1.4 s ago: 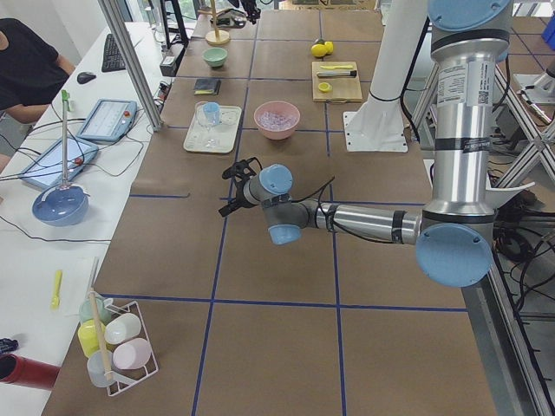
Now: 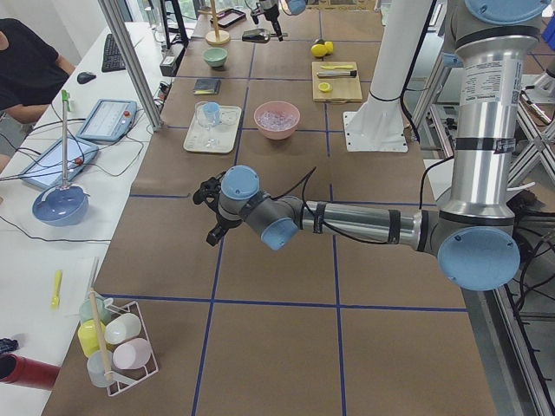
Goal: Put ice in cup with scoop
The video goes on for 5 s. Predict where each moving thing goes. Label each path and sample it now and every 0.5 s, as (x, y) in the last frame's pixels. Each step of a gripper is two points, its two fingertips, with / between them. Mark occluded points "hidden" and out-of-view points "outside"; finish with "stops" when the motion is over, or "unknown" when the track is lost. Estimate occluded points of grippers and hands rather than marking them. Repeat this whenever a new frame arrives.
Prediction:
metal scoop: (259, 36) (265, 40) (271, 45) (272, 49) (271, 53) (271, 57) stops
robot's left gripper: (215, 240)/(234, 220) (215, 239)/(234, 219) (214, 238)/(233, 218) (214, 237)/(233, 217) (214, 237)/(233, 217) (213, 237)/(232, 217) (214, 243)/(232, 222) (217, 257)/(233, 234) (213, 278)/(231, 254) (227, 310)/(245, 281) (238, 314)/(249, 283)
robot's right gripper: (282, 41)/(281, 39) (289, 51)/(288, 49) (292, 55)/(292, 52) (292, 56)/(291, 54) (292, 58)/(291, 53) (289, 52)/(289, 44) (278, 29)/(278, 21) (278, 16)/(276, 8) (281, 11)/(280, 5) (277, 11)/(276, 4) (276, 11)/(275, 5)

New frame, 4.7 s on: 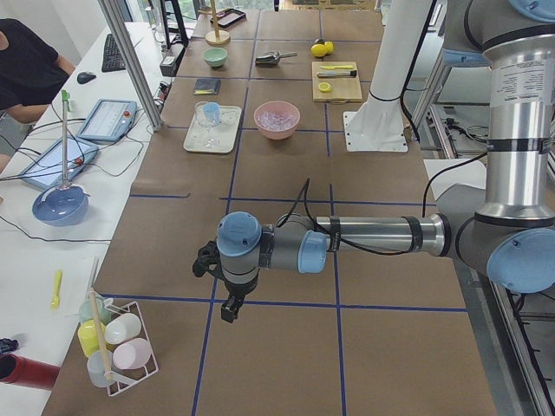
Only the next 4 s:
robot's left gripper: (234, 315)/(250, 286) (238, 309)/(246, 277) (237, 302)/(243, 270) stops

